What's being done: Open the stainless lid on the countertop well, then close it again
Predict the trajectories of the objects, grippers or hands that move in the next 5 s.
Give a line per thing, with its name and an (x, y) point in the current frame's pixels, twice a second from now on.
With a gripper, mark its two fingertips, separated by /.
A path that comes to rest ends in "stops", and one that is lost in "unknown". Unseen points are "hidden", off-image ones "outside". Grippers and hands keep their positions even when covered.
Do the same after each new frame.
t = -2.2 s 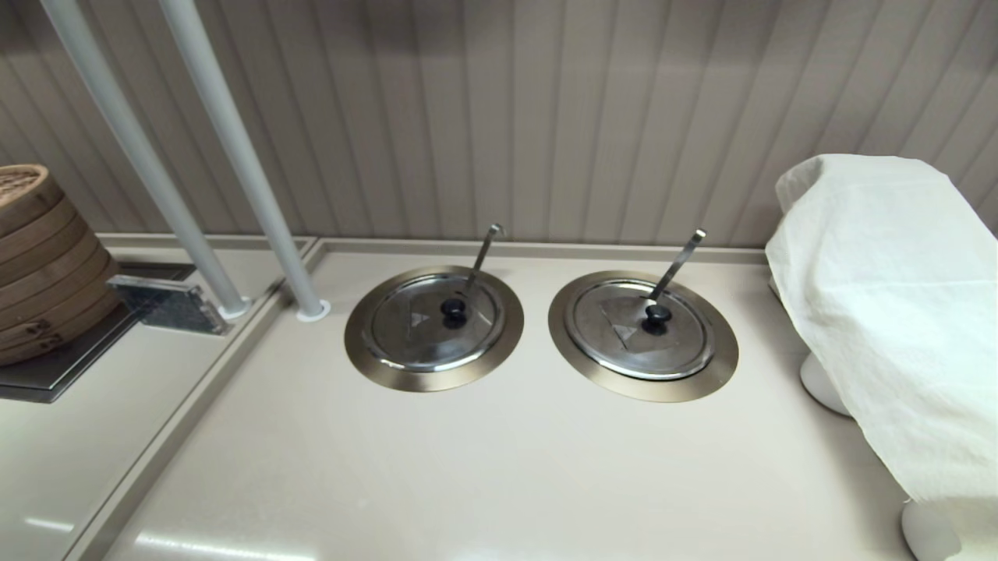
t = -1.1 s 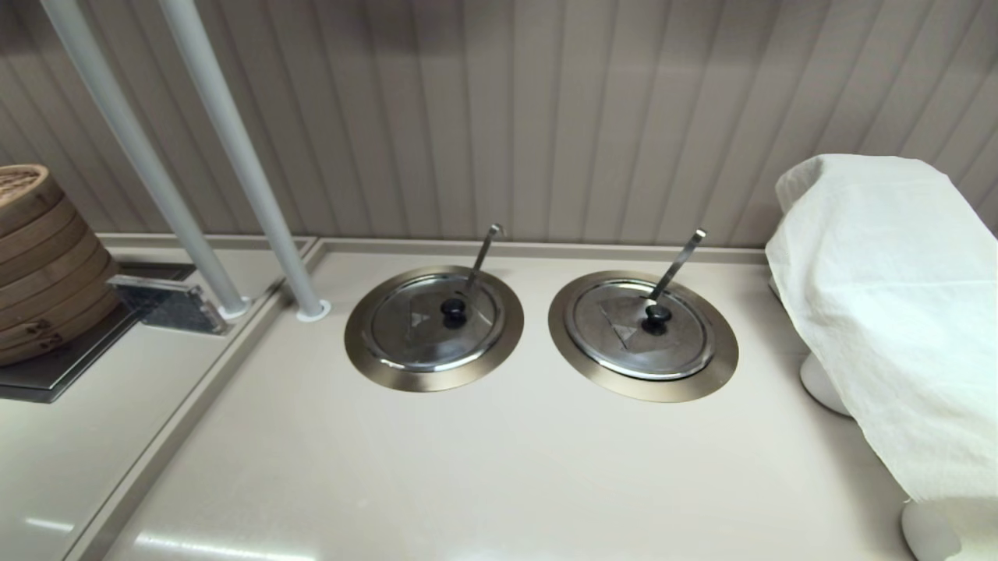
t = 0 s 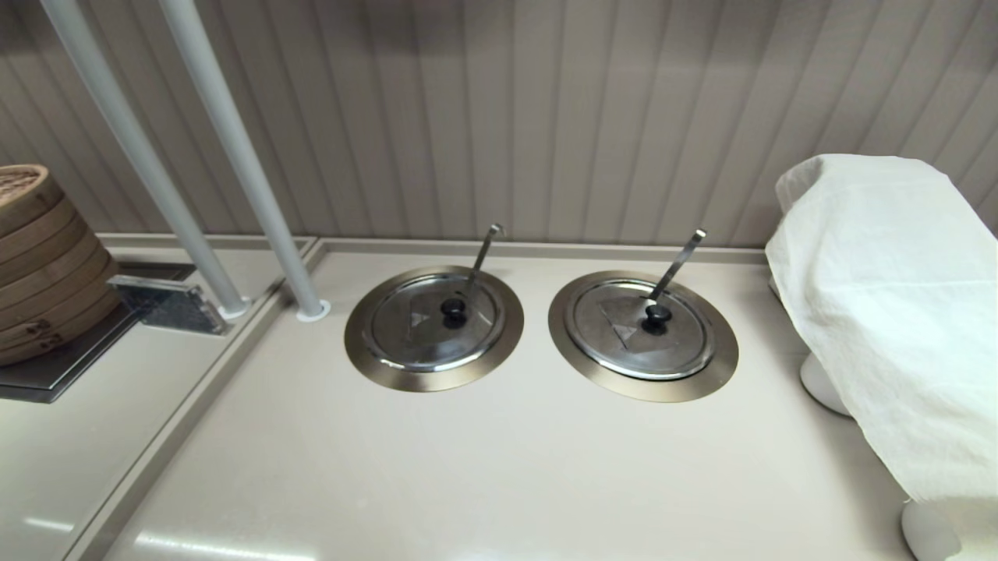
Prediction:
robot's left gripper: outside outside outside outside outside (72, 324)/(76, 325) (255, 130)/(257, 130) (356, 180)/(358, 181) (390, 229)/(392, 229) (401, 255)/(402, 255) (405, 258)/(407, 258)

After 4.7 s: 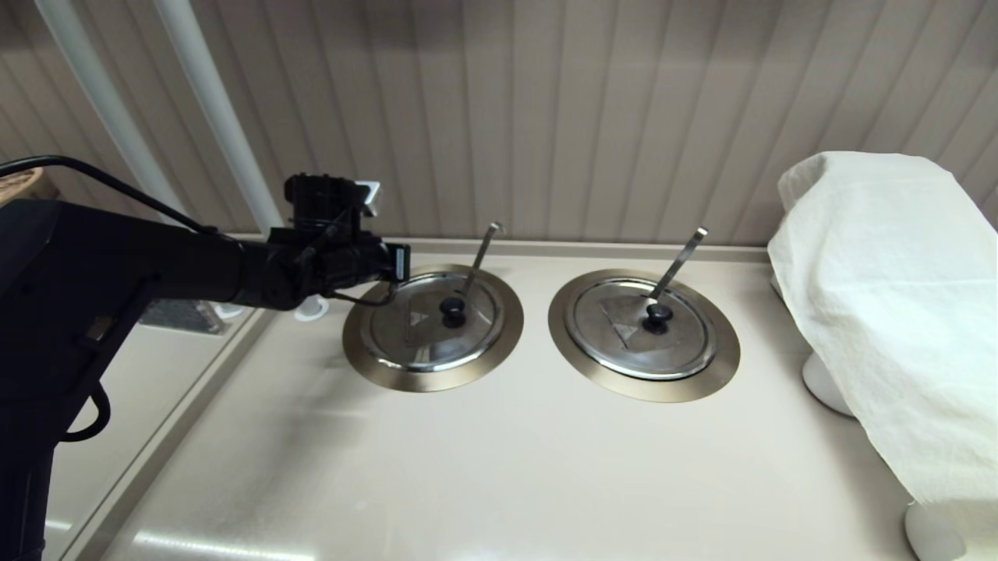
robot's left gripper: (403, 254)/(405, 254) (404, 260)/(413, 261) (401, 273)/(438, 277) (414, 270)/(460, 272) (421, 289)/(469, 292) (420, 294)/(470, 298) (420, 298)/(470, 305) stops

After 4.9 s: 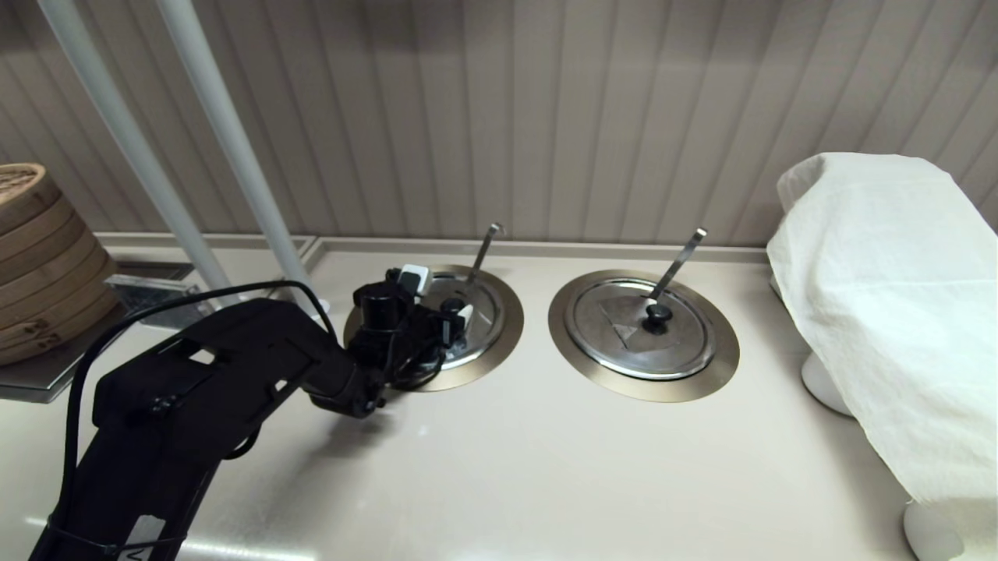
hinged stainless lid with black knob: (448, 318) (446, 316) (444, 313) (440, 309) (437, 307) (428, 304) (407, 304) (386, 313) (377, 322) stops
robot's left gripper: (417, 300)/(468, 311) (416, 296)/(467, 306) (411, 290)/(463, 299) (403, 282)/(456, 289) (396, 277)/(450, 284) (378, 281)/(433, 287) (346, 283)/(404, 288) (301, 301)/(365, 304) (228, 287)/(304, 286) (297, 244)/(365, 250) (384, 248)/(437, 261)

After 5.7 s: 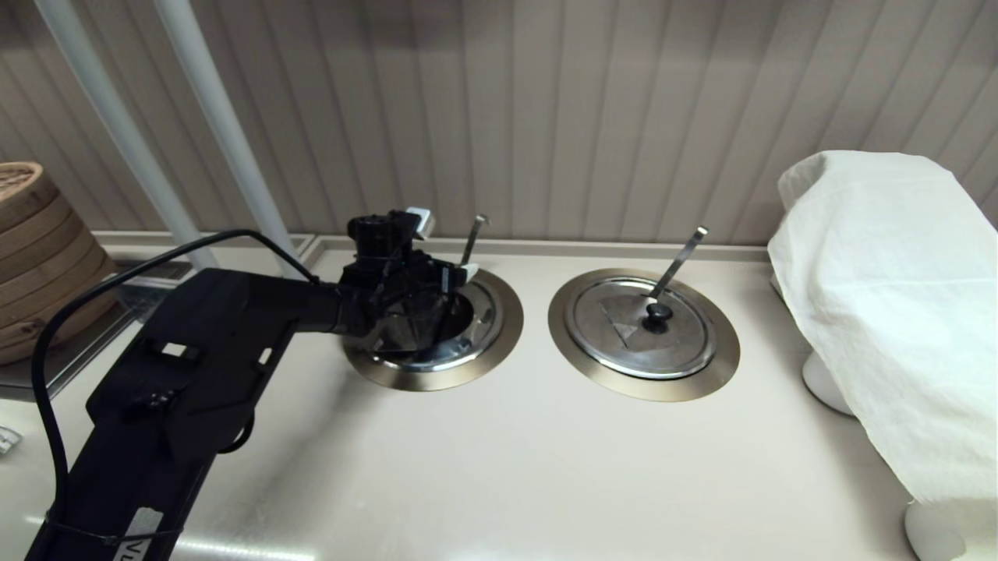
steel ladle with hooked handle: (460, 279) (460, 279) (460, 279) (460, 279) (461, 279) (463, 277) (459, 273) (448, 259) (433, 250) (426, 257) (425, 264)
robot's left gripper: (427, 254)/(475, 265) (438, 264)/(485, 275) (443, 265)/(489, 277) (444, 275)/(490, 287) (449, 275)/(485, 283) (464, 279)/(470, 280) (466, 278)/(467, 278) (455, 255)/(457, 256) (438, 248)/(440, 248) (433, 269)/(435, 269) (450, 260)/(451, 260)

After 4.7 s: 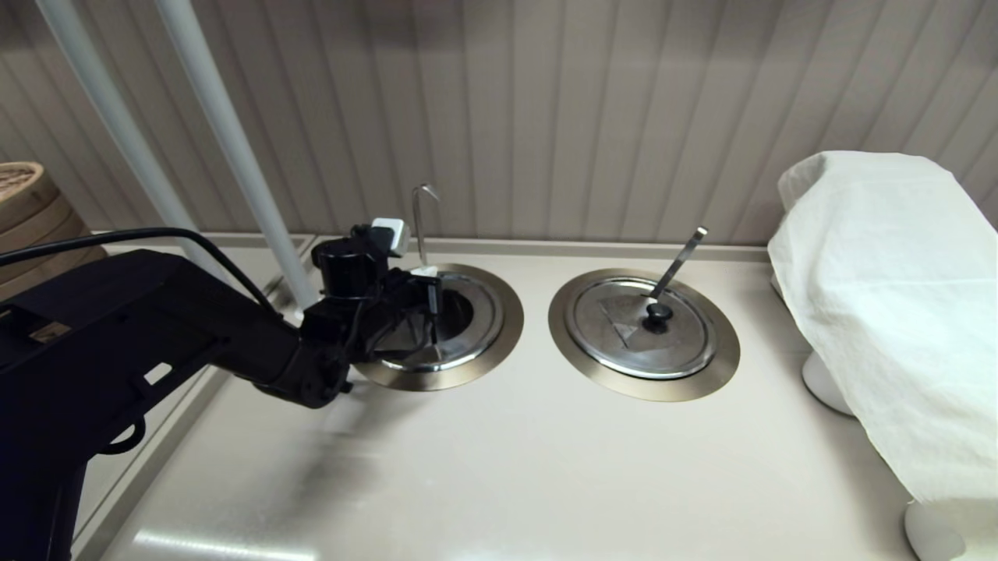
steel ladle with hooked handle: (424, 260) (425, 267) (424, 266) (423, 250) (440, 245) (452, 250) (443, 247) (437, 247) (437, 259) stops
robot's left gripper: (433, 268)/(435, 268) (449, 268)/(451, 268) (435, 273)/(437, 273) (433, 256)/(435, 256) (455, 244)/(457, 244) (460, 263)/(462, 263) (436, 257)/(438, 257) (451, 245)/(453, 245) (440, 263)/(442, 263) (421, 245)/(423, 245) (445, 243)/(447, 243)

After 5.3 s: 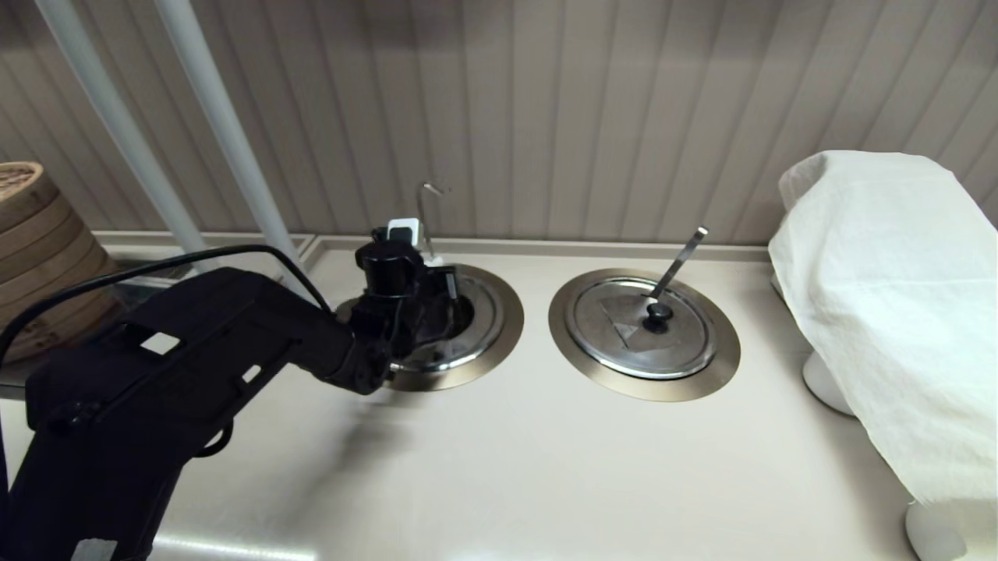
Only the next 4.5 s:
steel ladle with hooked handle: (430, 254) (416, 253) (440, 263) (445, 259) (452, 260) (461, 271) (466, 277) (471, 284) (479, 298) (482, 302)
robot's left gripper: (441, 259)/(443, 259) (423, 256)/(425, 256) (442, 266)/(444, 266) (456, 261)/(458, 262) (455, 255)/(456, 256) (452, 260)/(467, 264) (441, 259)/(479, 267) (435, 265)/(481, 274) (424, 269)/(476, 277) (352, 248)/(410, 241)

